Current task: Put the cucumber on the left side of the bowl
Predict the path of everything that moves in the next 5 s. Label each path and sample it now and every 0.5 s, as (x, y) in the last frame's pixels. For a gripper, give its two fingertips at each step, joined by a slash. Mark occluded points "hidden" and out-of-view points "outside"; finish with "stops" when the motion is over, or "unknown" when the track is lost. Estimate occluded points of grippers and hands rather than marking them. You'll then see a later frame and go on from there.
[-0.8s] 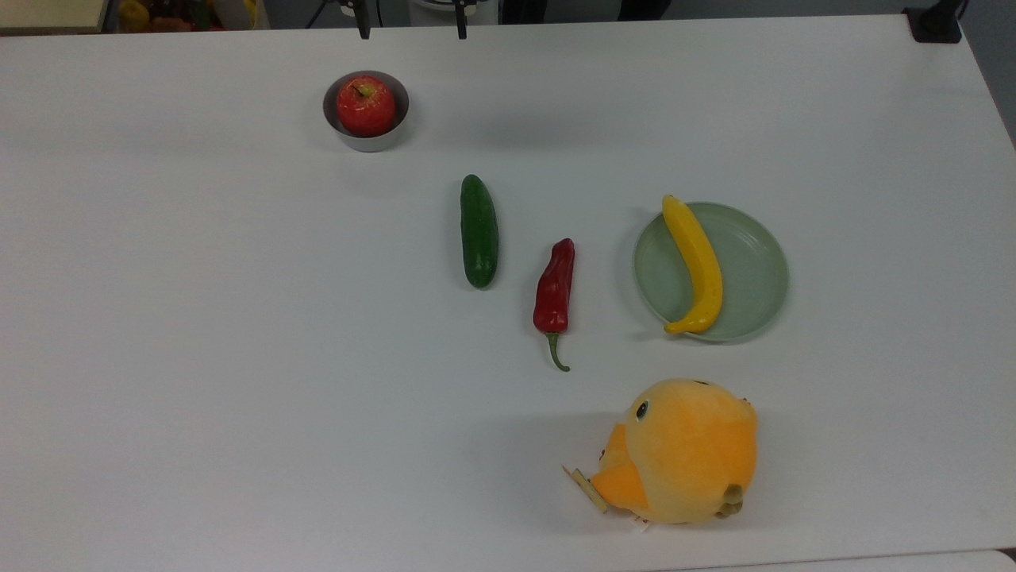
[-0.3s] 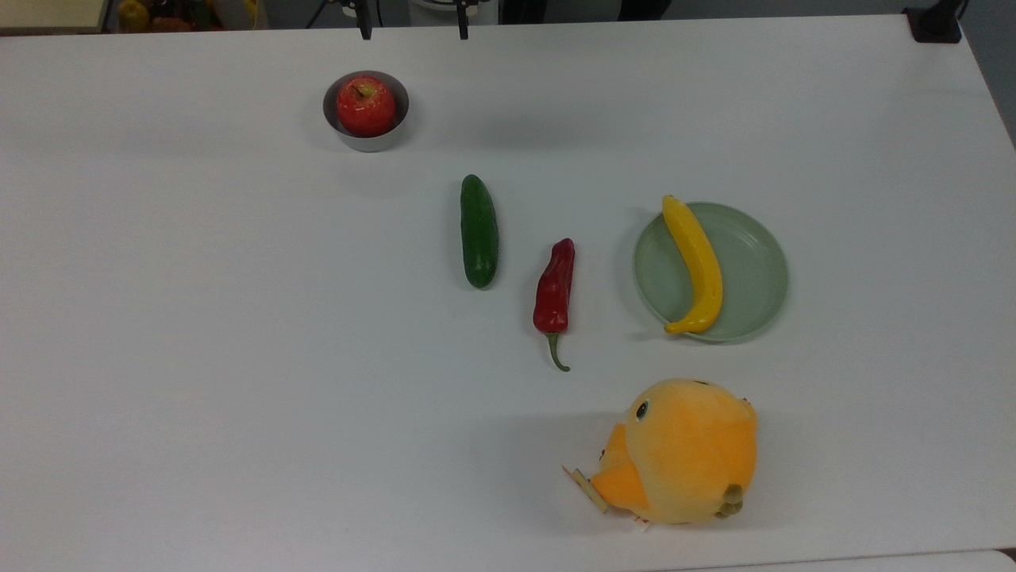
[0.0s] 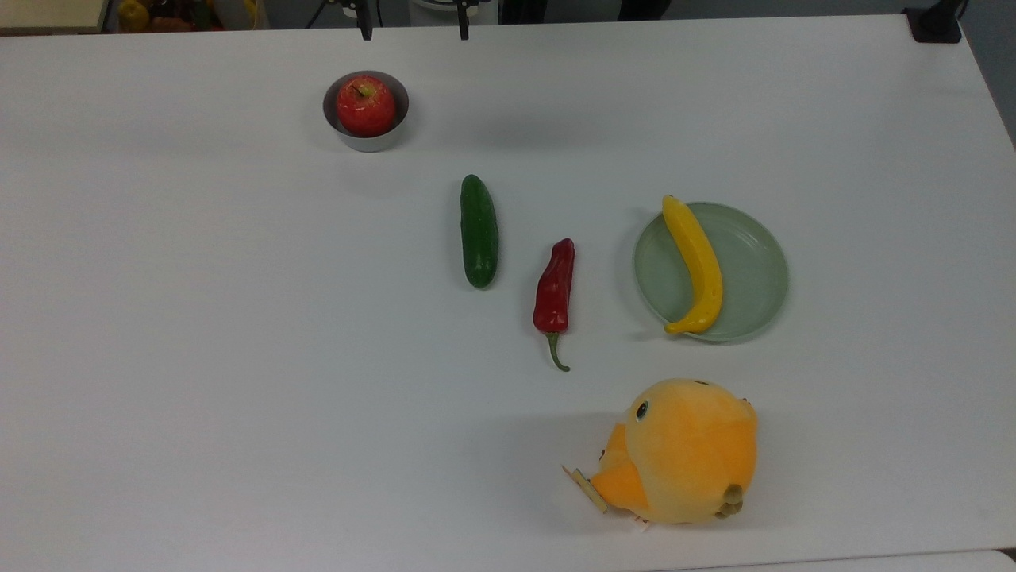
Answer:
green cucumber: (479, 232) (479, 232) (479, 232) (479, 232) (479, 232) (482, 231) (484, 230) (483, 226) (478, 163) (471, 114) (461, 113)
gripper: (373, 35)/(458, 34) (384, 49)/(467, 46) (408, 109)/(484, 105) (431, 188)/(500, 182) (444, 221)/(510, 214) (452, 227)/(516, 220) (468, 229)/(500, 226) (467, 228)/(500, 224) (461, 159)/(494, 155) (455, 99)/(487, 95) (450, 109)/(481, 106)

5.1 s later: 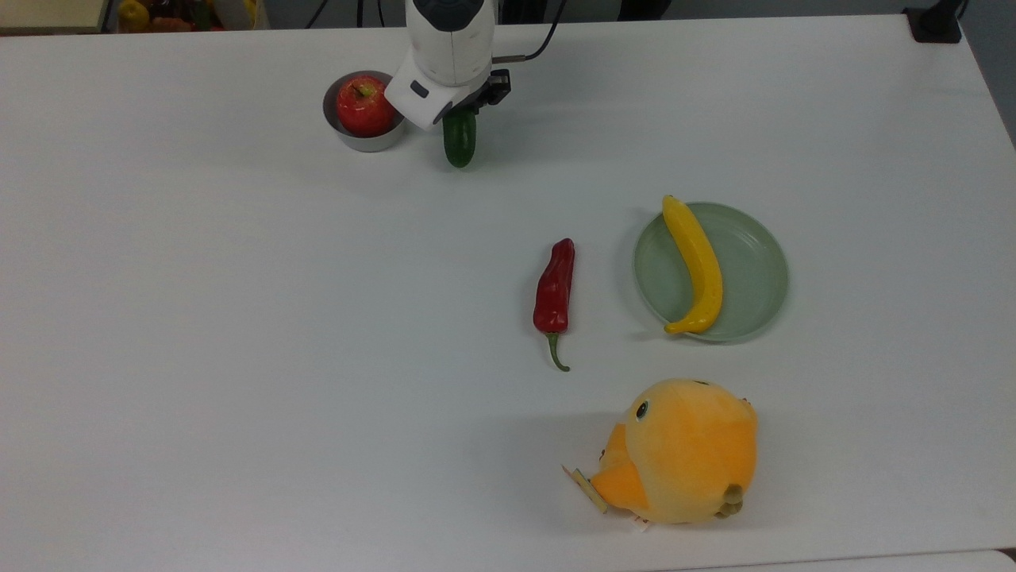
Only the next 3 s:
gripper: (444, 110)/(474, 107) (436, 110)/(473, 107) (427, 109)/(480, 105) (420, 99)/(486, 95) (412, 32)/(490, 28) (381, 25)/(463, 24) (367, 53)/(451, 53)

